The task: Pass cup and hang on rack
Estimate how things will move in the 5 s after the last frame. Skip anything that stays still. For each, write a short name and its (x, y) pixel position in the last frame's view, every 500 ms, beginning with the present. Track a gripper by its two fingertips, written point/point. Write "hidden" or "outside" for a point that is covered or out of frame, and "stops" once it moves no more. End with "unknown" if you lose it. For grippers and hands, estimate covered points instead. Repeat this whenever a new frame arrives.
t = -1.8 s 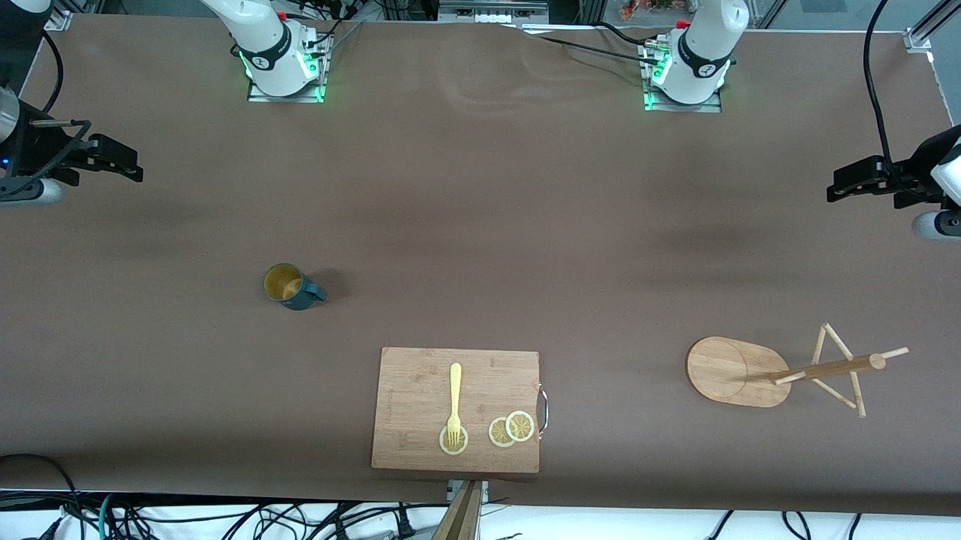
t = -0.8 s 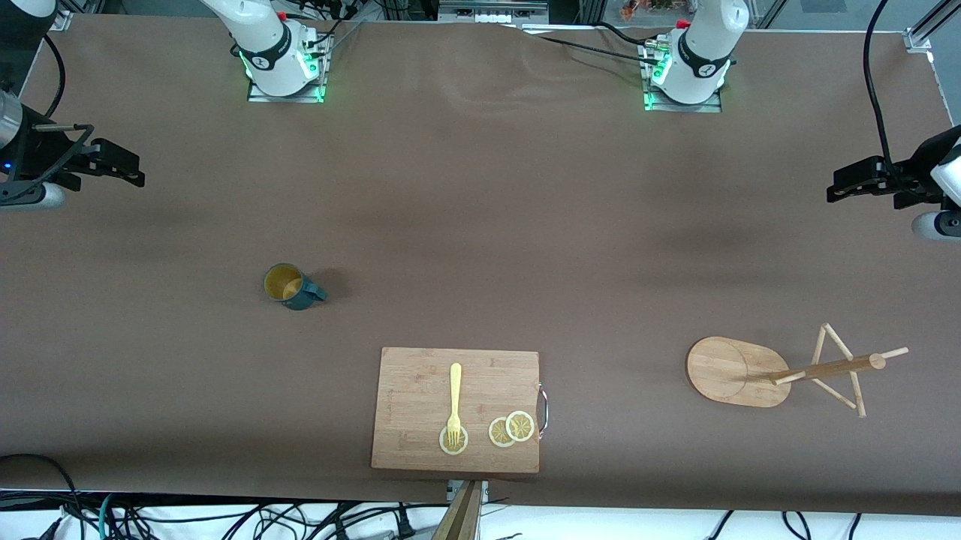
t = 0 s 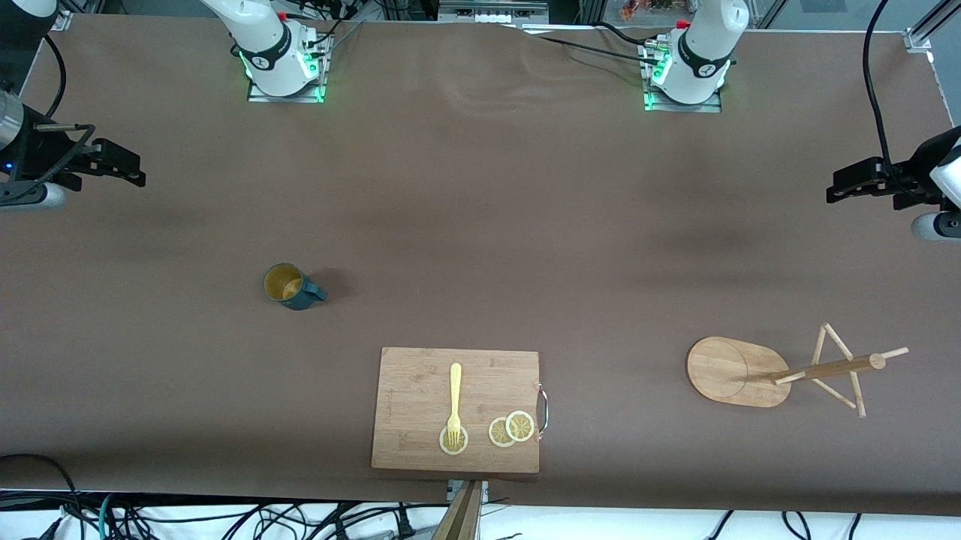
teal mug with yellow interior: (293, 287) (293, 287) (293, 287) (293, 287) (295, 286) (298, 285) (300, 287) (344, 281) (447, 265) (508, 259) (547, 257)
robot's right gripper: (82, 185)/(141, 181) (86, 185)/(145, 181) (148, 205)/(203, 195) (199, 250)/(248, 248) (234, 262)/(269, 268) (263, 277)/(284, 281) (275, 283)/(276, 284) (312, 280)/(314, 280) (422, 259)/(423, 260) (508, 253)/(509, 254) (522, 245)/(532, 250)

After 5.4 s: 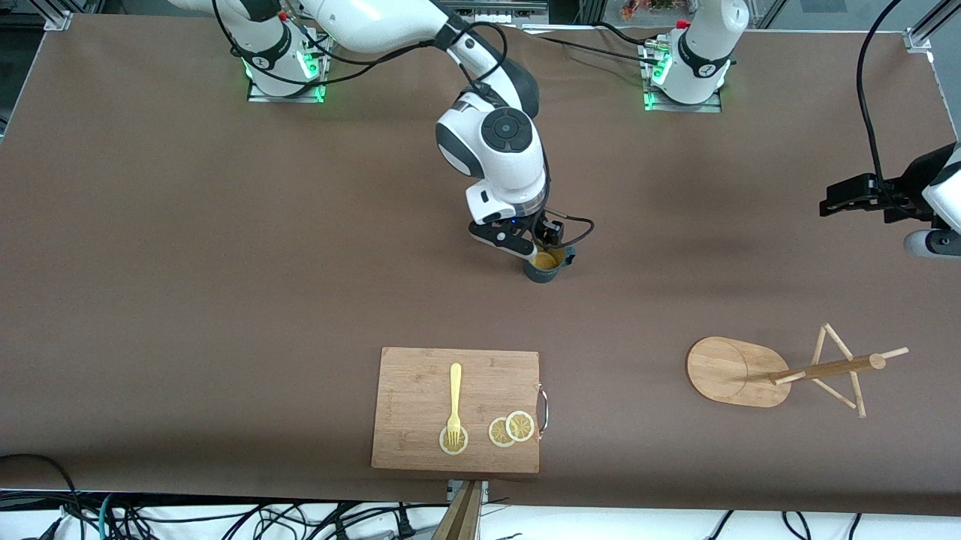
robot's left gripper: (823, 209)/(882, 215) (775, 217)/(828, 227) (710, 198)/(747, 235) (645, 218)/(659, 264) (616, 236)/(620, 280) (601, 235)/(602, 277) (587, 238)/(588, 277) (579, 240)/(582, 278) (568, 239)/(572, 276) (563, 234)/(567, 271) (558, 233)/(562, 266)
robot's right gripper: (513, 234)/(544, 246) (426, 221)/(471, 240) (251, 240)/(307, 253) (147, 235)/(209, 238) (121, 226)/(180, 225) (93, 204)/(146, 202) (68, 184)/(126, 181) (74, 186)/(132, 182) (78, 188)/(135, 185) (82, 184)/(138, 180) (85, 178)/(141, 175)

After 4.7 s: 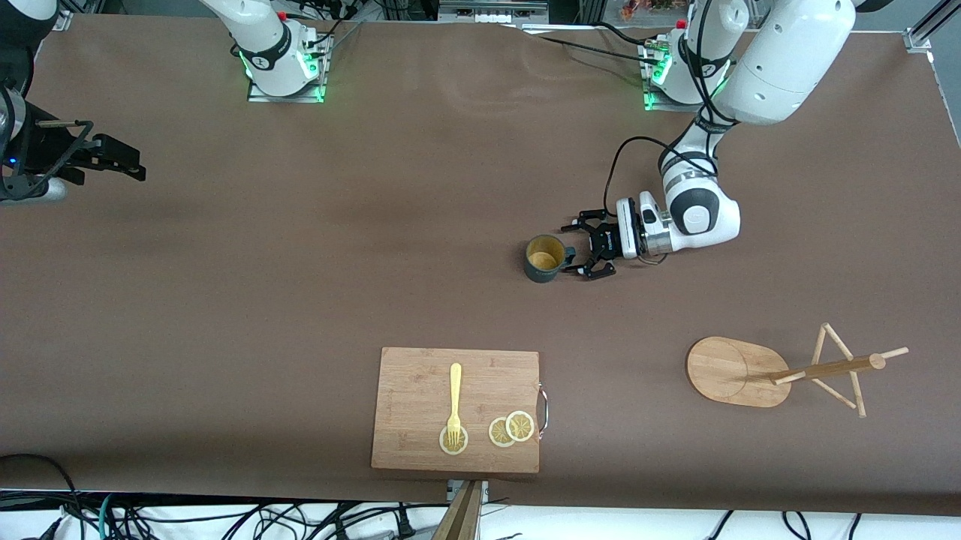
teal mug with yellow interior: (547, 258) (549, 263) (551, 268) (582, 265) (657, 248) (720, 237) (760, 243) (785, 262) (796, 289) (808, 315) (812, 325)
robot's left gripper: (561, 233)/(566, 269) (556, 239)/(559, 261) (561, 254)/(562, 262) (579, 246)/(580, 255) (664, 216)/(663, 224) (743, 209)/(739, 214) (784, 216)/(776, 218) (822, 244)/(812, 244) (836, 282)/(826, 282) (839, 297)/(829, 296) (841, 306)/(831, 306)
robot's right gripper: (85, 179)/(141, 175) (85, 178)/(141, 175) (85, 178)/(141, 175) (85, 178)/(141, 175) (86, 178)/(142, 174) (90, 172)/(145, 168) (88, 173)/(144, 168) (99, 175)/(155, 169) (108, 176)/(165, 169) (104, 182)/(161, 176) (105, 187)/(161, 181)

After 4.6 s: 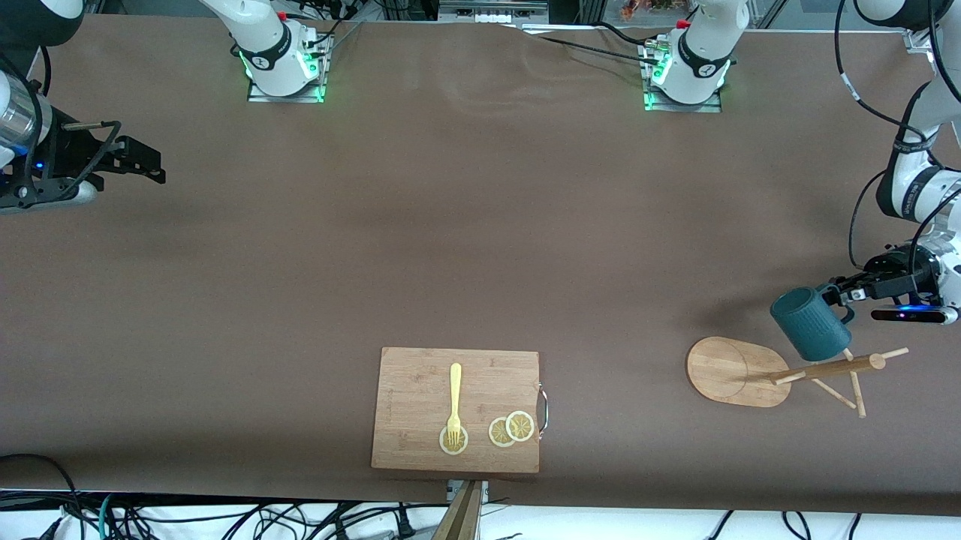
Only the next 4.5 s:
robot's left gripper: (838, 300)/(827, 300) (846, 307)/(835, 307) (846, 312)/(835, 312) (851, 307)/(821, 308) (848, 261)/(816, 265) (824, 208)/(821, 215) (794, 218)/(831, 224) (820, 212)/(877, 222) (833, 193)/(891, 197) (819, 189)/(877, 193)

